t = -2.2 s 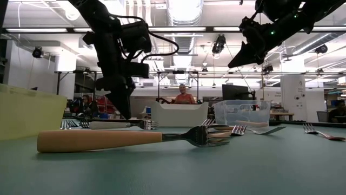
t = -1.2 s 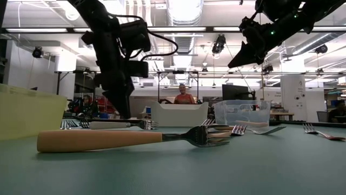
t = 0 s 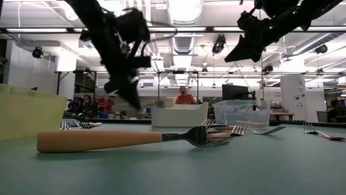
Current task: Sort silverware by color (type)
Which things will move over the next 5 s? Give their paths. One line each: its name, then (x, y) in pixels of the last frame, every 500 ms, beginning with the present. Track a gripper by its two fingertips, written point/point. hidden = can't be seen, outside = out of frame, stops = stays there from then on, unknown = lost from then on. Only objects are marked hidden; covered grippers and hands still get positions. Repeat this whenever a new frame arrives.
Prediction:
gray-handled fork: (142, 106) (160, 79) (178, 52) (189, 36) (189, 37) (188, 38) (191, 45) (197, 47) (201, 51) (202, 53) (204, 57)
robot's left gripper: (143, 104)/(143, 104) (173, 57)/(173, 57) (182, 45)/(182, 46) (186, 37)/(186, 38) (184, 41)/(184, 42) (184, 42)/(184, 43) (184, 41)/(184, 44) (176, 34)/(175, 34) (176, 35)/(174, 32) (182, 38)/(180, 35) (199, 49)/(197, 46)
robot's right gripper: (224, 61)/(224, 61) (209, 52)/(209, 53) (210, 37)/(209, 38) (204, 38)/(202, 39) (200, 35)/(199, 35) (199, 34)/(199, 34) (201, 38)/(201, 38) (210, 41)/(210, 41) (215, 45)/(215, 45) (214, 44)/(214, 44) (221, 52)/(221, 52)

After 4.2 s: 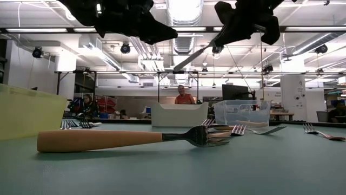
gray-handled fork: (201, 51) (203, 54) (204, 58) (203, 57) (203, 58) (203, 58) (188, 67) (177, 76) (172, 88) (169, 97) (170, 99)
robot's left gripper: (176, 34)/(175, 31) (191, 45)/(189, 43) (199, 47)/(196, 44) (205, 58)/(203, 55) (205, 60)/(205, 60) (205, 59)/(205, 59) (193, 68)/(194, 68) (181, 73)/(182, 73) (178, 93)/(179, 93) (174, 99)/(174, 100) (176, 99)/(176, 99)
robot's right gripper: (215, 45)/(215, 45) (214, 45)/(214, 45) (220, 53)/(220, 53) (219, 52)/(219, 52) (221, 54)/(221, 54) (219, 52)/(217, 50) (218, 49)/(214, 45) (218, 51)/(217, 49) (227, 66)/(228, 66) stops

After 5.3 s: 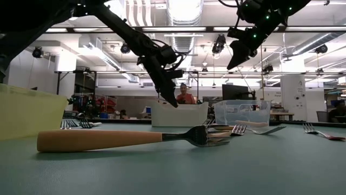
robot's left gripper: (176, 106)/(176, 106) (175, 108)/(176, 108) (175, 108)/(176, 108) (175, 108)/(176, 108) (175, 114)/(175, 115) (175, 116)/(176, 116) (175, 103)/(177, 103) (168, 90)/(170, 89) (161, 71)/(162, 70) (151, 44)/(152, 43) (145, 50)/(146, 48)
robot's right gripper: (227, 69)/(228, 69) (227, 69)/(228, 69) (228, 70)/(228, 70) (228, 71)/(229, 71) (228, 71)/(229, 71) (228, 71)/(229, 71) (229, 72)/(229, 72) (231, 74)/(232, 74) (224, 69)/(224, 70) (219, 58)/(220, 60) (224, 47)/(226, 49)

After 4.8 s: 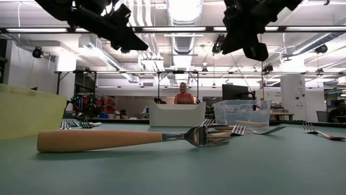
robot's right gripper: (222, 51)/(223, 53) (225, 54)/(226, 56) (236, 80)/(238, 81) (264, 95)/(266, 95) (262, 95)/(264, 95) (252, 96)/(256, 96) (248, 96)/(252, 96) (228, 98)/(236, 99) (226, 121)/(235, 121) (227, 124)/(235, 124) (225, 128)/(232, 127)

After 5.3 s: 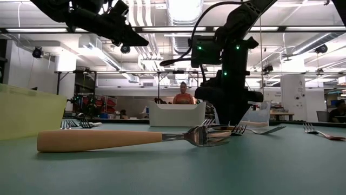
wooden-handled fork: (244, 129) (244, 129) (244, 129) (244, 129) (245, 129) (237, 114) (223, 88) (213, 57) (210, 46) (242, 69) (272, 95)
robot's left gripper: (147, 44)/(148, 43) (147, 44)/(148, 43) (147, 44)/(148, 43) (147, 44)/(148, 43) (147, 44)/(148, 43) (147, 44)/(148, 43) (147, 44)/(148, 43) (147, 43)/(148, 42) (149, 37)/(149, 34) (149, 37)/(149, 33) (150, 32)/(150, 29)
robot's right gripper: (225, 134)/(232, 133) (225, 134)/(231, 133) (225, 134)/(231, 133) (225, 134)/(231, 133) (226, 134)/(230, 134) (226, 128)/(228, 128) (210, 84)/(211, 85) (202, 50)/(202, 51) (199, 36)/(199, 36) (237, 71)/(234, 70) (278, 100)/(274, 99)

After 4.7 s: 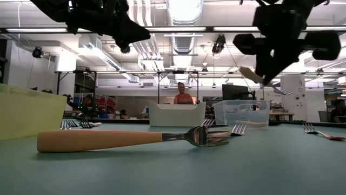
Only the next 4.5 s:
wooden-handled fork: (263, 82) (278, 103) (284, 112) (282, 120) (276, 129) stops
robot's left gripper: (149, 36)/(149, 33) (150, 32)/(150, 29) (150, 32)/(150, 29) (150, 32)/(150, 29) (151, 28)/(151, 26) (148, 42)/(148, 41) (146, 45)/(147, 45) (146, 47)/(147, 47) (142, 51)/(143, 52) (142, 52)/(143, 53)
robot's right gripper: (262, 84)/(259, 84) (286, 106)/(281, 106) (289, 111)/(283, 111) (291, 120)/(281, 119) (266, 102)/(253, 99) (228, 68)/(234, 70) (247, 77)/(258, 78) (260, 91)/(274, 92) (264, 107)/(279, 109) (266, 116)/(281, 118)

